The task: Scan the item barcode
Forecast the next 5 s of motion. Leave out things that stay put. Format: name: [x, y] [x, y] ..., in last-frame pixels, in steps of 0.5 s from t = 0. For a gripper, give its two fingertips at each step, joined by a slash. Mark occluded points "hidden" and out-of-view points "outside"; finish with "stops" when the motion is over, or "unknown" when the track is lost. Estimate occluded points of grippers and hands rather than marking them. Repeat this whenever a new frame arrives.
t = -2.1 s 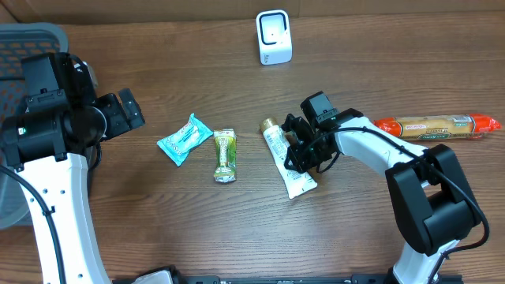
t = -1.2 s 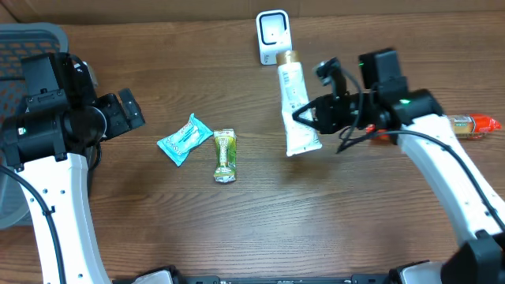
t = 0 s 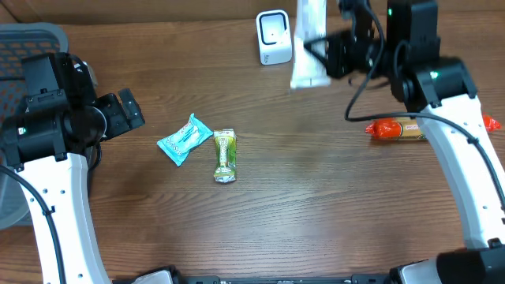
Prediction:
white tube with gold cap: [311, 28] [300, 16] [291, 9] [290, 19] [293, 27] [296, 35] [353, 72] [424, 117] [432, 146] [430, 161] [430, 163]
robot's right gripper: [306, 40]/[307, 40] [294, 19]/[295, 18] [301, 16]/[301, 15] [300, 27]/[300, 26] [301, 34]/[302, 33] [305, 39]/[305, 38] [319, 44]/[320, 44] [432, 111]/[432, 112] [419, 149]/[419, 151] [416, 130]/[429, 155] [371, 97]/[399, 112]

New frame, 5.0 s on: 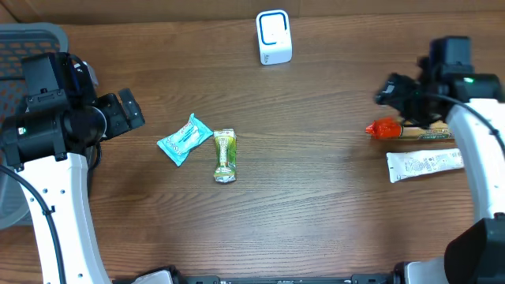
green snack packet: [225, 155] [225, 155] [225, 155] [225, 155] [227, 156] [231, 158] [236, 158] [237, 158] [231, 161] [227, 166] [228, 166]
robot's right gripper: [371, 97]/[399, 112] [291, 113]/[319, 114] [230, 145]/[254, 139] [221, 146]/[246, 139] [221, 149]/[246, 141] [220, 151]/[244, 143] [233, 157]/[251, 154] [256, 145]/[273, 141] [224, 176]/[241, 170] [211, 179]/[224, 171] [225, 131]/[240, 122]

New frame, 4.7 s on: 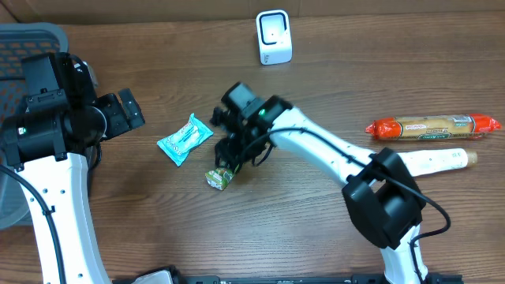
green snack packet: [228, 166] [228, 166] [232, 168] [234, 169] [234, 169] [234, 169] [236, 163] [262, 139] [294, 122] stops
robot's right gripper: [220, 163]/[234, 156] [220, 142]/[232, 133] [245, 157]/[259, 152] [256, 169]/[275, 149] [246, 187]/[258, 157] [246, 177]/[253, 153] [249, 166]/[249, 165] [275, 142]/[275, 142] [304, 133]/[304, 133] [298, 127]/[309, 127] [294, 135]/[314, 127]

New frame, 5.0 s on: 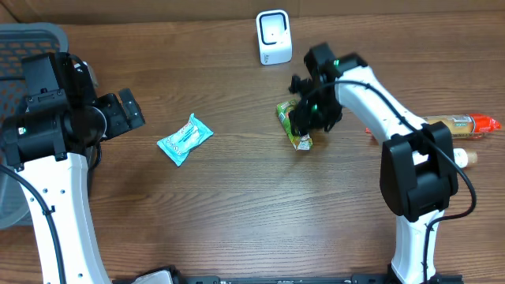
green snack packet: [294, 125] [295, 124] [288, 129] [294, 95] [300, 82] [306, 69] [320, 34] hidden [291, 1] [287, 13] [289, 16]
robot's right gripper: [294, 135]/[314, 127] [298, 138]/[305, 134] [291, 146]/[293, 145] [298, 104]/[299, 104] [299, 100]/[299, 100] [304, 106]/[304, 106] [304, 86]/[305, 86] [303, 27]/[305, 26] [299, 14]/[300, 13] [298, 33]/[299, 32] [301, 29]/[302, 28]

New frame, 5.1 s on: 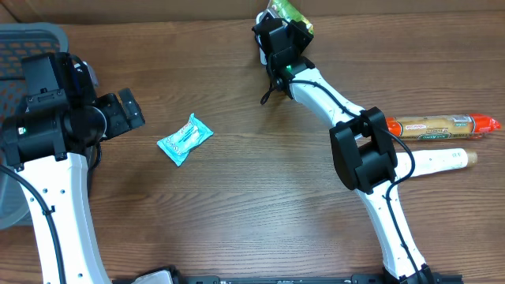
white tube with gold cap: [430, 163] [430, 163] [430, 163] [430, 163] [430, 163] [430, 165] [432, 175] stops
green snack packet: [290, 16] [292, 21] hidden [403, 64] [446, 120] [437, 143] [434, 149] stops
robot's right gripper: [303, 29]/[304, 28] [303, 33]/[304, 32] [310, 27]/[312, 25] [424, 71]/[426, 72] [427, 133]/[428, 135] [418, 128]/[437, 149] [356, 88]/[395, 100] [223, 109]/[253, 95] [188, 146]/[206, 119] [181, 132]/[201, 109] [181, 133]/[202, 112]

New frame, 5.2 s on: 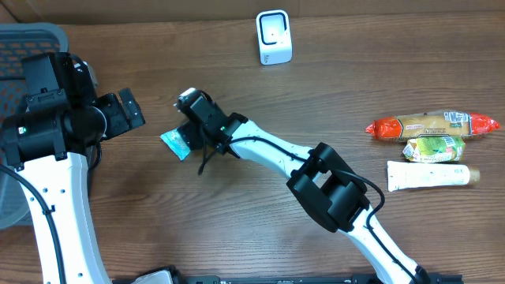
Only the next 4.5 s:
teal wipes packet: [187, 136] [249, 121] [265, 129] [263, 128] [264, 133] [264, 140] [259, 131] [261, 124] [303, 129] [310, 113]
robot's right gripper: [188, 133]/[210, 118] [251, 119]/[278, 119] [265, 123]/[294, 122] [248, 117]/[279, 125] [253, 125]/[279, 134] [255, 145]/[275, 144] [252, 136]/[262, 138] [255, 128]/[260, 129] [308, 134]/[322, 130] [312, 119]/[320, 116]

